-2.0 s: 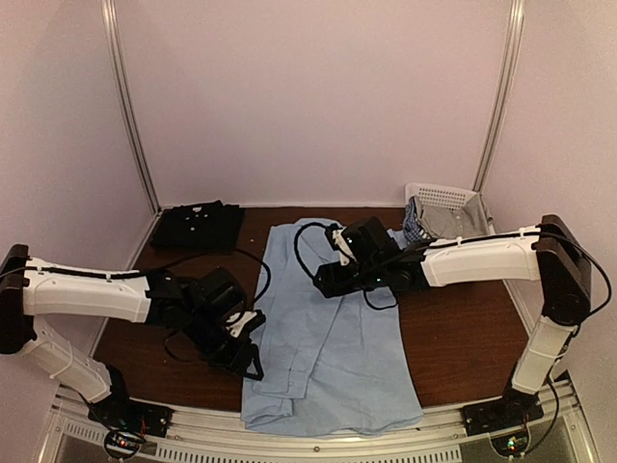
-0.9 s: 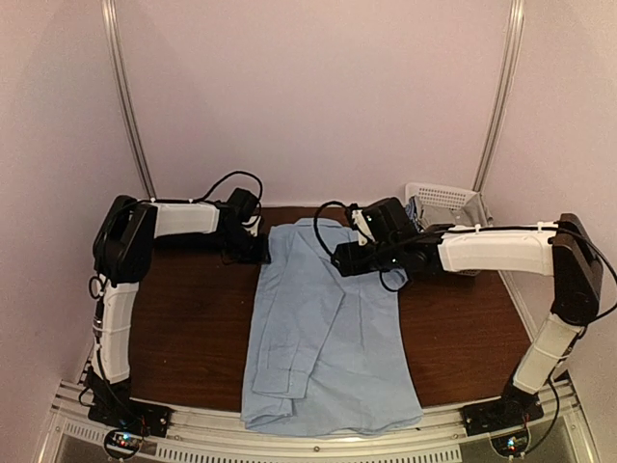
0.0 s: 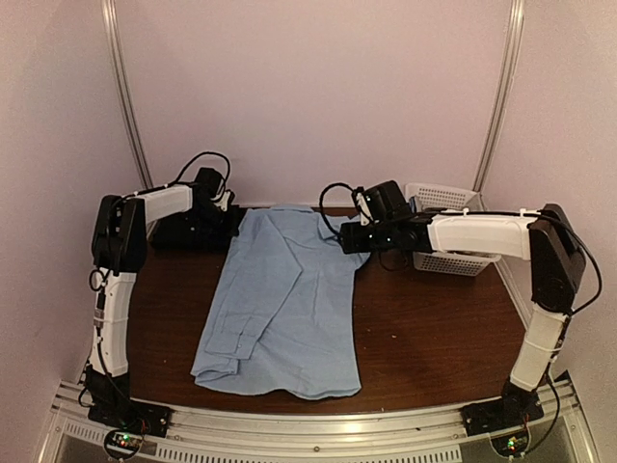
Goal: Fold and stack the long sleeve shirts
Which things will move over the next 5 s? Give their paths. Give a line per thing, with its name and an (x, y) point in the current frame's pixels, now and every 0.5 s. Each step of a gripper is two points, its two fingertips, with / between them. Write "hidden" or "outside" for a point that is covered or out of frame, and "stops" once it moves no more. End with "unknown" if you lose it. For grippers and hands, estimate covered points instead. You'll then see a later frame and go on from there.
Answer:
light blue long sleeve shirt: (284, 304) (285, 303) (285, 303) (285, 303) (288, 301) (291, 298) (294, 296) (287, 304) (281, 311) stops
robot's left gripper: (234, 235)/(239, 234) (232, 225)/(245, 224) (253, 260)/(267, 260) (274, 288)/(287, 290) (272, 319)/(285, 323) (267, 346)/(280, 351) (261, 359)/(274, 364) (247, 370)/(260, 376) (250, 268)/(268, 270) (232, 265)/(250, 260) (248, 282)/(260, 267)
robot's right gripper: (339, 239)/(362, 237) (329, 215)/(355, 211) (339, 225)/(366, 218) (344, 230)/(351, 228) (362, 206)/(362, 206) (391, 160)/(391, 160) (412, 143)/(412, 143) (399, 154)/(399, 154) (292, 242)/(293, 242) (280, 251)/(280, 251) (280, 249)/(280, 249)

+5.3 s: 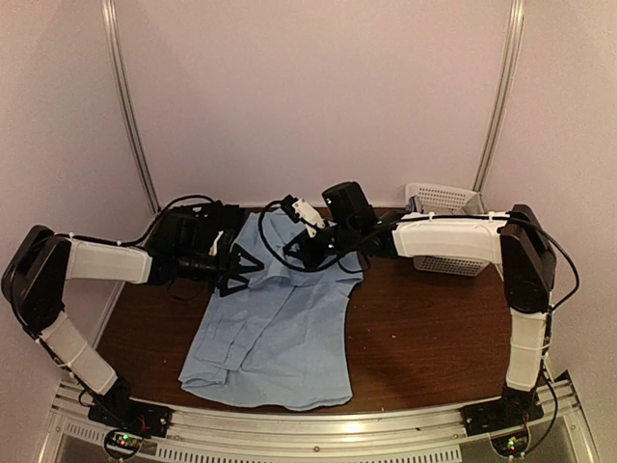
light blue long sleeve shirt: (279, 315) (279, 315) (279, 315) (278, 311) (278, 310) (281, 309) (291, 307) (287, 306) (274, 303) stops
robot's left gripper: (251, 284)/(262, 266) (261, 270)/(262, 267) (257, 241)/(257, 241) (243, 185)/(243, 185) (244, 184)/(244, 184) (245, 168)/(245, 168) (255, 140)/(255, 140) (235, 117)/(235, 117) (204, 117)/(204, 117) (192, 128)/(192, 128) (190, 125)/(190, 125)
robot's right gripper: (286, 250)/(286, 250) (289, 250)/(290, 250) (300, 255)/(317, 246) (339, 300)/(360, 295) (333, 376)/(352, 372) (340, 393)/(346, 392) (379, 386)/(379, 386) (375, 378)/(377, 378) (309, 385)/(312, 384) (293, 391)/(315, 384) (299, 379)/(311, 376)

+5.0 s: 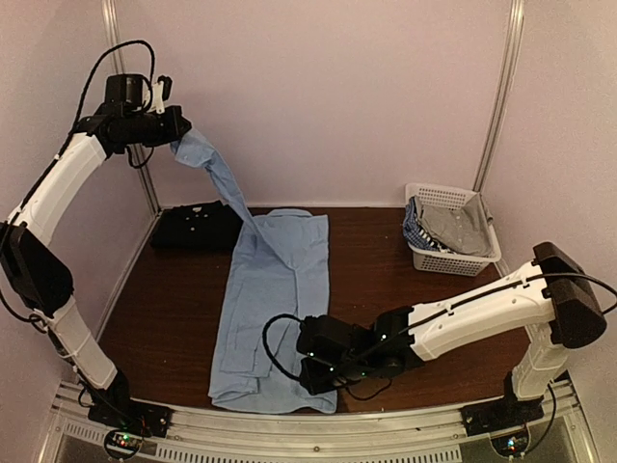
light blue long sleeve shirt: (272, 304) (273, 306) (277, 309) (279, 314) (280, 314) (280, 314) (280, 314) (280, 314) (286, 314) (295, 313) (296, 310)
robot's left gripper: (190, 127)/(190, 127) (195, 133)/(195, 133) (229, 174)/(229, 174) (274, 293)/(274, 293) (290, 322)/(290, 322) (295, 326)/(295, 326) (297, 346)/(303, 351) (266, 314)/(280, 318) (240, 299)/(255, 299) (256, 271)/(266, 270) (278, 265)/(285, 265)
robot's right gripper: (300, 381)/(312, 379) (310, 388)/(323, 386) (302, 374)/(329, 369) (343, 280)/(371, 284) (349, 301)/(377, 303) (347, 301)/(375, 303) (344, 307)/(371, 307) (310, 304)/(323, 304) (320, 311)/(331, 312) (325, 291)/(338, 291) (307, 272)/(318, 272)

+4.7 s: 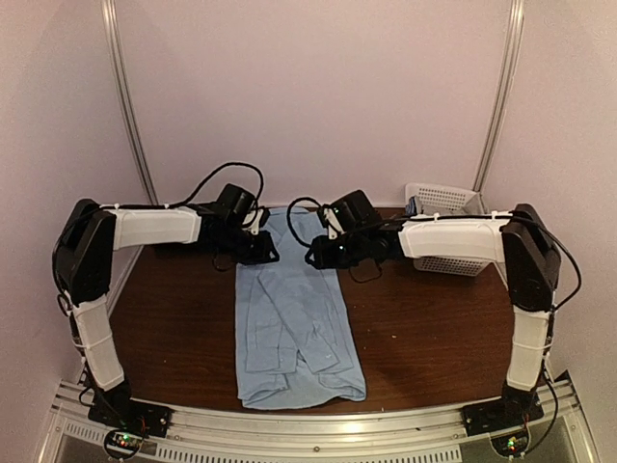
light blue long sleeve shirt: (295, 313) (297, 308) (298, 305) (298, 305) (298, 305) (298, 305) (298, 305) (296, 297) (292, 275) (288, 259) (287, 259)
robot's left gripper: (270, 260)/(278, 259) (277, 259)/(283, 258) (281, 236)/(287, 235) (249, 272)/(257, 270) (239, 344)/(252, 340) (243, 364)/(258, 359) (255, 366)/(256, 366) (257, 345)/(257, 345) (245, 283)/(245, 283) (245, 271)/(254, 260) (225, 259)/(245, 244)
robot's right gripper: (308, 260)/(321, 260) (312, 268)/(322, 268) (321, 257)/(331, 259) (339, 284)/(356, 285) (353, 338)/(372, 336) (351, 352)/(369, 351) (348, 355)/(354, 355) (336, 327)/(337, 327) (327, 273)/(327, 273) (323, 266)/(338, 273) (331, 256)/(356, 257)

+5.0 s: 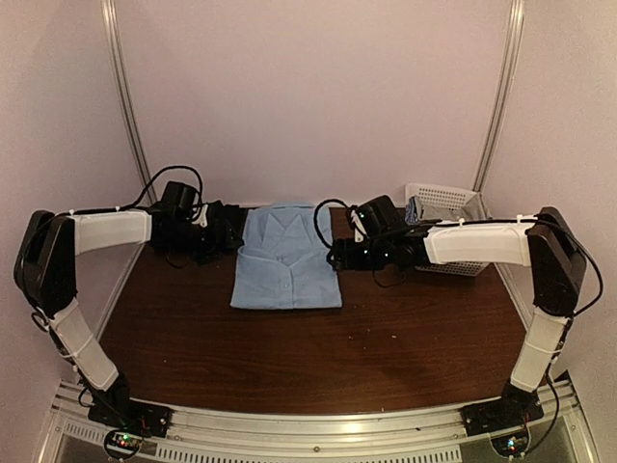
light blue long sleeve shirt: (286, 259) (286, 259) (291, 267) (298, 283) (301, 289) stops
robot's left gripper: (223, 256)/(243, 243) (244, 271)/(248, 269) (246, 301)/(250, 299) (233, 333)/(238, 332) (236, 318)/(242, 316) (237, 318)/(242, 316) (237, 317)/(243, 316) (241, 314)/(246, 313) stops
robot's right gripper: (327, 260)/(352, 260) (294, 267)/(308, 265) (294, 293)/(310, 289) (303, 324)/(323, 319) (283, 279)/(299, 279) (279, 293)/(295, 294) (282, 301)/(299, 303) (268, 282)/(282, 284) (282, 284)/(299, 282) (275, 290)/(286, 287) (288, 282)/(288, 282)

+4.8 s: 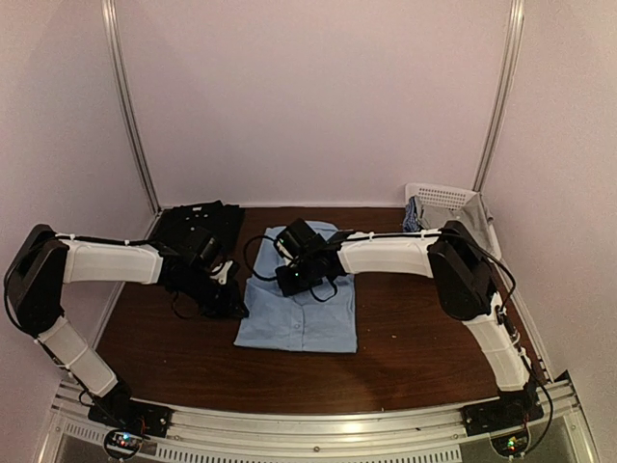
robot's left gripper: (243, 316)/(248, 314) (243, 322)/(247, 321) (244, 325)/(248, 324) (244, 325)/(248, 324) (244, 325)/(248, 324) (244, 325)/(248, 324) (245, 325)/(249, 324) (245, 319)/(249, 318) (256, 291)/(262, 289) (267, 274)/(275, 273) (263, 279)/(271, 278)
robot's right gripper: (284, 287)/(287, 286) (288, 270)/(288, 270) (293, 290)/(310, 287) (288, 305)/(310, 307) (284, 308)/(306, 314) (277, 305)/(296, 315) (267, 278)/(280, 291) (257, 285)/(271, 297) (291, 295)/(310, 306) (276, 300)/(292, 314) (261, 280)/(274, 296)

